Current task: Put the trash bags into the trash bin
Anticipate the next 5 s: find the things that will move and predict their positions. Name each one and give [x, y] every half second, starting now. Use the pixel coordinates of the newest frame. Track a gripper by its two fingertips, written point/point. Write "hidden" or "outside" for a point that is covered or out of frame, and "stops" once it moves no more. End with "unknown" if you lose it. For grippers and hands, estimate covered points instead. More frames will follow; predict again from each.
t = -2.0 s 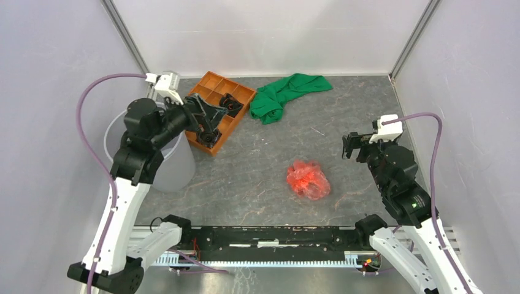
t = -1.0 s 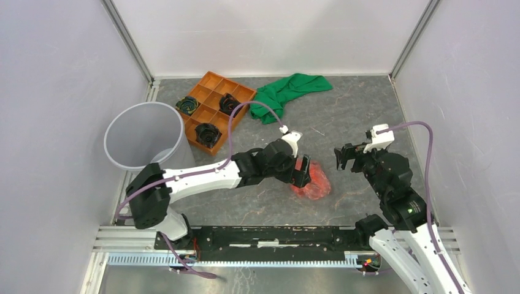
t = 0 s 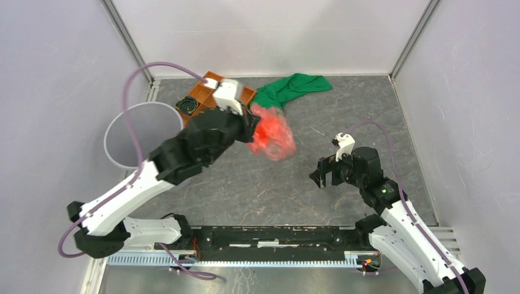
red plastic trash bag: [271, 133] [276, 164] [291, 180] [284, 176] [279, 173] [281, 169] [277, 174] [279, 171] [282, 165] [288, 165] [292, 155]
robot's left gripper: [260, 118]/[260, 118] [278, 181]/[278, 181] [292, 172]/[292, 172] [285, 165]/[285, 165] [281, 163]/[281, 163] [276, 161]/[276, 161] [279, 166]/[279, 166] [275, 164]/[275, 164] [251, 149]/[255, 149] [251, 161]/[267, 164] [243, 161]/[257, 165]
robot's right gripper: [310, 175]/[328, 166] [308, 178]/[326, 170] [298, 184]/[311, 176] [293, 189]/[306, 179] [280, 196]/[289, 181] [289, 178]/[306, 166] [287, 177]/[305, 162] [296, 170]/[296, 170] [301, 173]/[301, 173] [302, 172]/[302, 172] [310, 161]/[310, 161]

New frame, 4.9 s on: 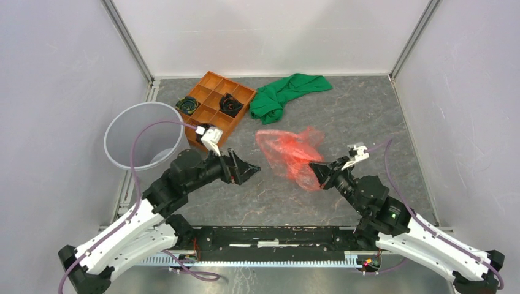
red plastic trash bag: [292, 156] [292, 146] [289, 144] [267, 139] [232, 142] [275, 121] [315, 132] [304, 153] [272, 166] [265, 163] [268, 162]
robot's left gripper: [245, 163]/[259, 167] [261, 162]/[272, 163] [271, 153]/[271, 153] [227, 106]/[227, 106] [259, 128]/[259, 128] [253, 73]/[253, 73] [285, 107]/[285, 107] [283, 140]/[283, 140] [275, 130]/[275, 130] stops
robot's right gripper: [309, 162]/[309, 162] [305, 155]/[305, 155] [306, 155]/[306, 155] [304, 165]/[318, 161] [310, 165]/[330, 159] [313, 165]/[332, 160] [318, 162]/[338, 158] [308, 167]/[329, 158] [308, 158]/[331, 141] [267, 173]/[282, 159] [270, 160]/[276, 157]

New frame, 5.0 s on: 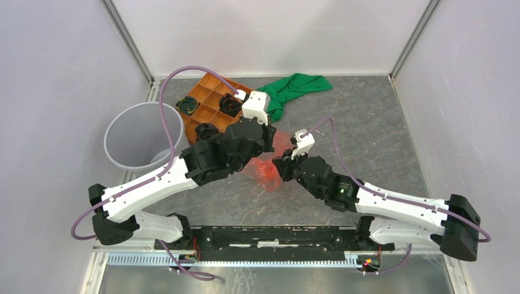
red plastic trash bag: [268, 162] [283, 157] [293, 158] [297, 158] [297, 158] [297, 158] [297, 127] [295, 58] [284, 113] [276, 137] [275, 140]
robot's left gripper: [275, 128]/[275, 128] [243, 153]/[265, 161] [246, 183]/[263, 185] [251, 169]/[267, 167] [263, 164]/[274, 163] [272, 155]/[272, 155] [267, 100]/[267, 100] [244, 77]/[244, 77] [255, 106]/[255, 106] [230, 154]/[230, 154] [241, 130]/[241, 130]
robot's right gripper: [274, 158]/[275, 158] [307, 147]/[307, 147] [307, 147]/[307, 147] [309, 148]/[309, 148] [310, 148]/[310, 148] [314, 150]/[314, 150] [320, 118]/[320, 118] [337, 86]/[337, 86] [313, 114]/[313, 114] [319, 166]/[319, 166] [316, 131]/[316, 131]

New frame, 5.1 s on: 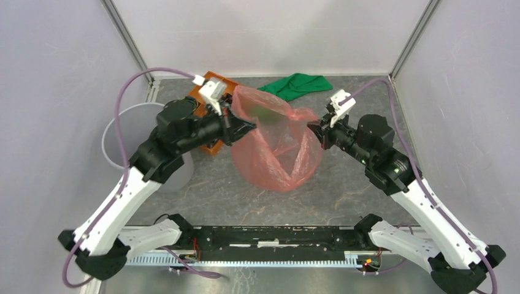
red plastic trash bag: [275, 141] [277, 154] [278, 162] [280, 160] [293, 153] [309, 144] [308, 144] [307, 145] [307, 143] [327, 126] [377, 95]
light gray trash bin: [147, 147] [147, 147] [147, 147] [147, 147] [147, 147] [147, 147] [146, 147] [148, 151] [162, 158] [237, 157] [272, 156]
robot's left gripper: [256, 125]/[256, 125] [280, 130]/[280, 130] [282, 136]/[282, 136] [285, 139]/[285, 139] [211, 126]/[237, 127] [158, 130]/[184, 124] [165, 138]/[186, 133] [176, 138]/[181, 136] [187, 140]/[188, 140] [263, 164]/[264, 165] [292, 159]/[304, 169]
robot's right gripper: [309, 123]/[309, 123] [287, 136]/[289, 134] [282, 144]/[291, 134] [278, 156]/[283, 152] [316, 140]/[316, 140] [319, 138]/[319, 138] [316, 141]/[316, 141] [315, 141]/[315, 141] [314, 141]/[314, 141] [340, 118]/[340, 118] [378, 88]/[378, 88]

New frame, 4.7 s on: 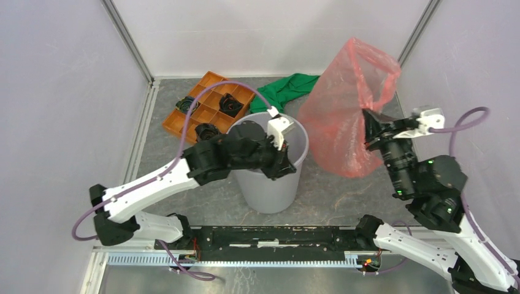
red plastic trash bag: [348, 111] [402, 81] [336, 89] [308, 116] [288, 135] [276, 123] [272, 115] [270, 119] [270, 129] [270, 132] [270, 135]
light gray trash bin: [268, 161] [275, 152] [271, 152] stops
robot's left gripper: [293, 167]/[294, 168] [277, 158]/[294, 173] [206, 139]/[223, 149] [202, 141]/[223, 144] [208, 140]/[228, 143] [257, 165]/[258, 190] [269, 146]/[287, 158] [250, 152]/[267, 167] [207, 121]/[235, 125] [200, 95]/[223, 93] [265, 97]/[276, 99]
robot's right gripper: [363, 106]/[363, 106] [346, 75]/[346, 75] [299, 77]/[299, 77] [306, 71]/[306, 71] [283, 92]/[283, 92] [269, 77]/[269, 77] [287, 99]/[287, 99] [276, 111]/[276, 111] [278, 142]/[278, 142] [275, 148]/[275, 148] [273, 152]/[273, 152]

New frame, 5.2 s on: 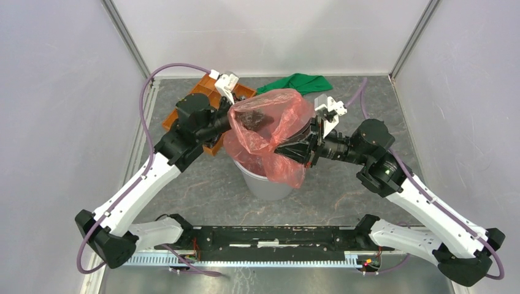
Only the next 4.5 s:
red plastic trash bag: [269, 136] [267, 139] [269, 143] [269, 149] [269, 151] [267, 150] [267, 146] [266, 144] stops
robot's left gripper: [266, 115]/[273, 118] [256, 130]/[271, 134] [223, 116]/[246, 120] [196, 134]/[220, 136] [210, 149]/[231, 152] [226, 144]/[242, 149] [237, 145]/[247, 147] [240, 143]/[249, 137] [243, 138]/[243, 138] [242, 143]/[242, 143]
robot's right gripper: [272, 146]/[272, 146] [271, 140]/[271, 140] [276, 137]/[276, 137] [267, 165]/[267, 165] [271, 172]/[271, 172] [263, 153]/[263, 153] [267, 145]/[267, 145] [267, 144]/[267, 144] [277, 151]/[289, 137] [293, 147]/[297, 144]

